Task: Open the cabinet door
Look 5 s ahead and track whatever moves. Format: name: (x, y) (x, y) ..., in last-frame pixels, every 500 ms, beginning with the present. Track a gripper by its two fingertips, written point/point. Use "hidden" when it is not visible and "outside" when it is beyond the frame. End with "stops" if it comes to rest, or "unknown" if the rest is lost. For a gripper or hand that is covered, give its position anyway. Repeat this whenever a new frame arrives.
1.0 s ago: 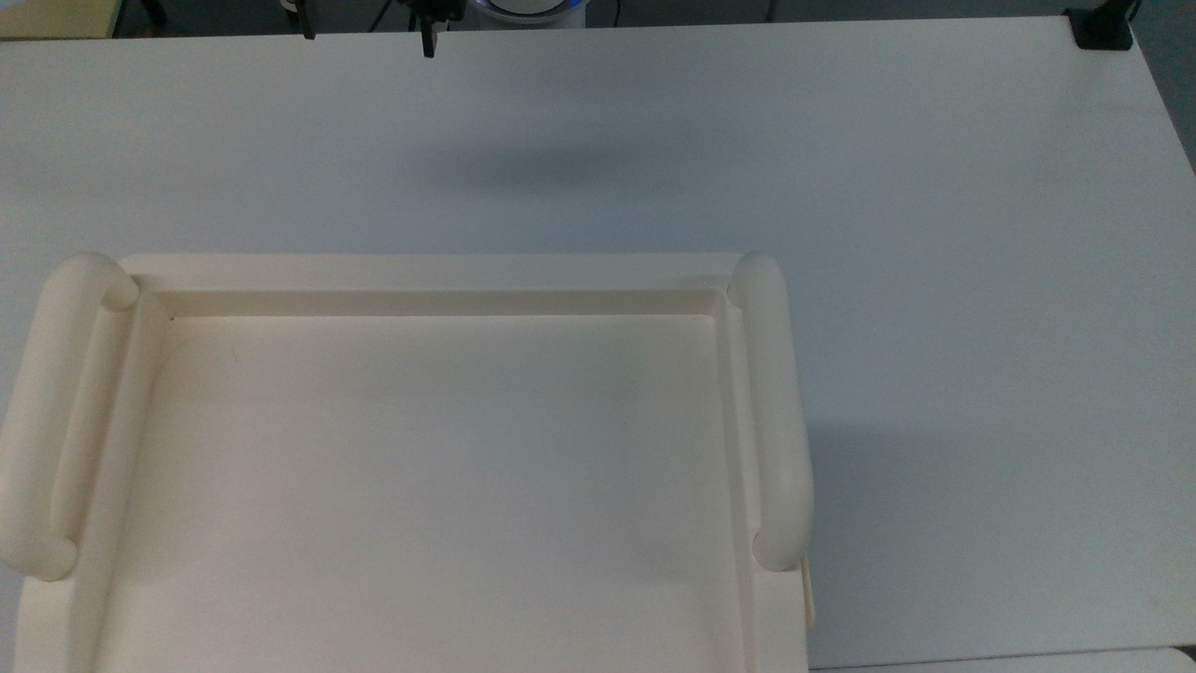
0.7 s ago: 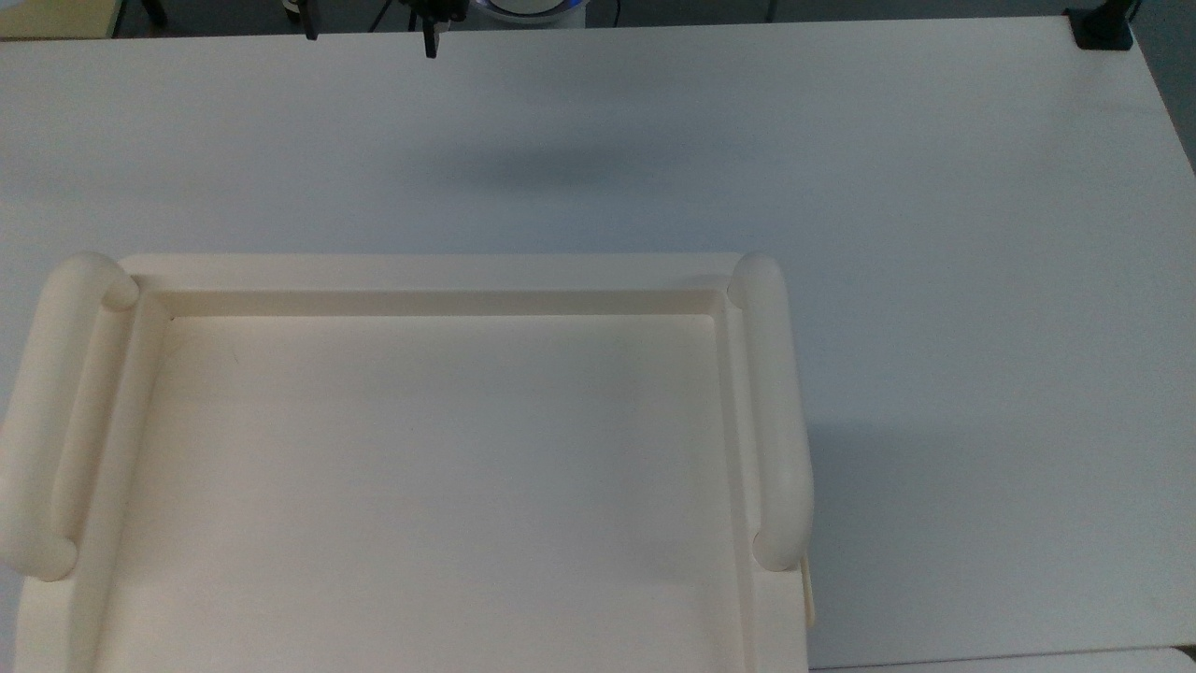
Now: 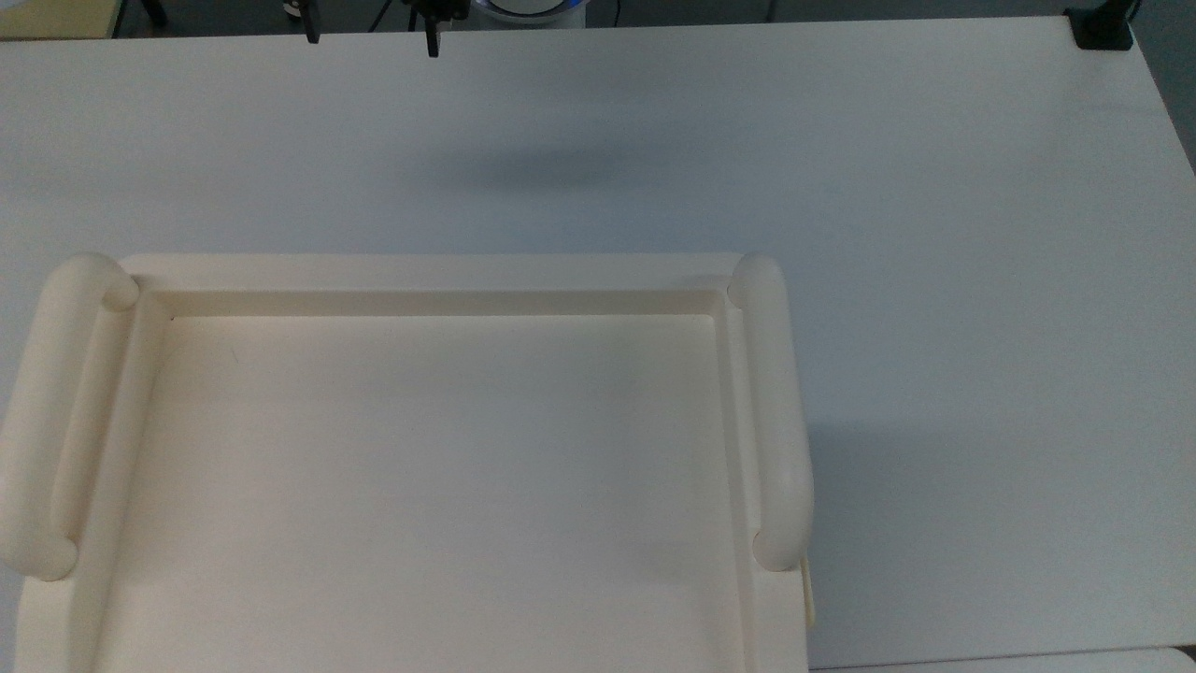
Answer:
cream cabinet door: hidden hidden hidden hidden hidden hidden hidden hidden (454, 282) (442, 265) (437, 262)
gripper: (323, 40)/(431, 53) (387, 97)/(500, 97) (478, 166)/(600, 167) (538, 272)/(662, 284) (554, 313)/(680, 332) (591, 325)/(678, 338) (615, 336)/(653, 343) (624, 308)/(646, 312) (544, 192)/(619, 208) (469, 23)/(597, 45) (516, 124)/(659, 134)

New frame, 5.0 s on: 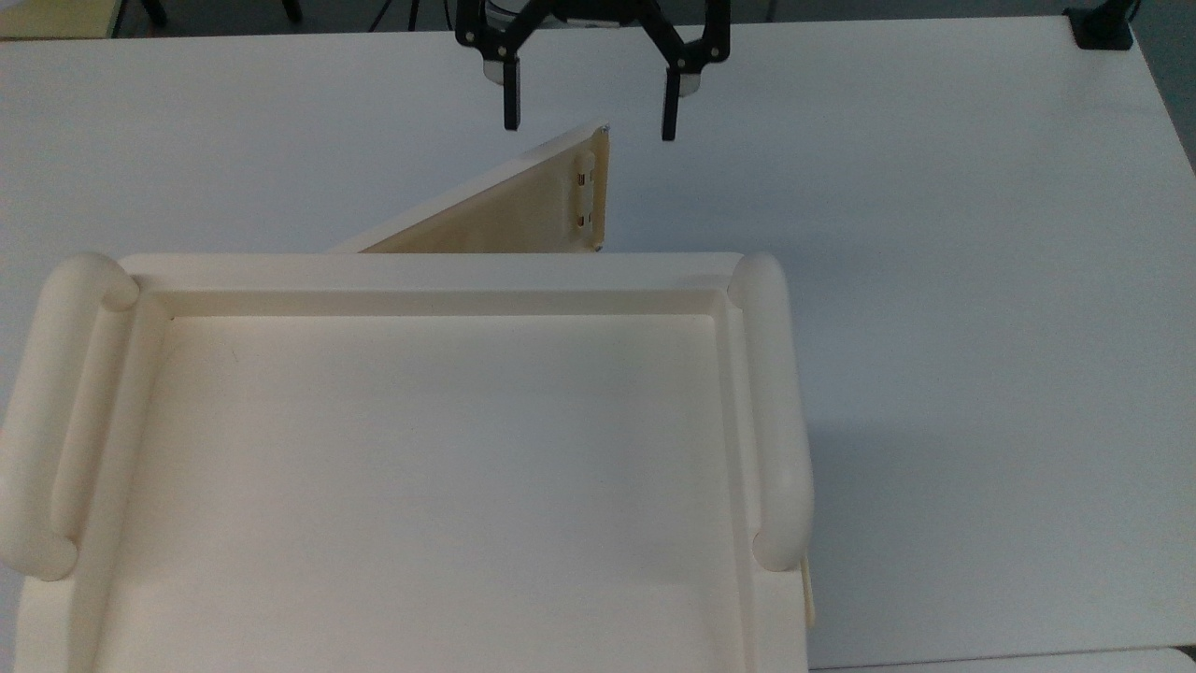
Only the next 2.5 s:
cream cabinet door: (437, 262) (434, 258) (372, 218) (284, 201) (223, 207) (234, 204)
gripper: (519, 132)/(662, 141) (554, 190)/(694, 194) (476, 157)/(600, 159) (440, 113)/(560, 114) (380, 86)/(493, 93) (375, 59)/(484, 66)

